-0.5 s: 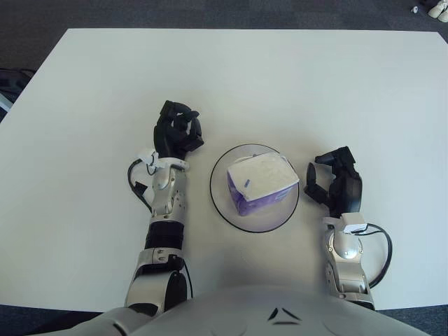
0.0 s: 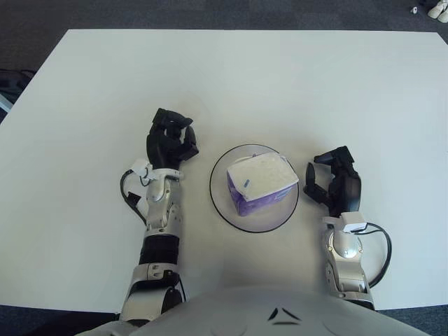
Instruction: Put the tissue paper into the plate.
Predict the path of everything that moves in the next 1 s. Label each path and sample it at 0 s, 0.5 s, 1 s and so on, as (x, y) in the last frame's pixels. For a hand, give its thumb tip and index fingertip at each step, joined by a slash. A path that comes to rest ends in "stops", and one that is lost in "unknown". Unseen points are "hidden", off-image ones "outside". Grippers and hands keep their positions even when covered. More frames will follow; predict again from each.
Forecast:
left robot hand: (189, 126)/(193, 120) (184, 133)/(187, 126) (193, 138)/(193, 130)

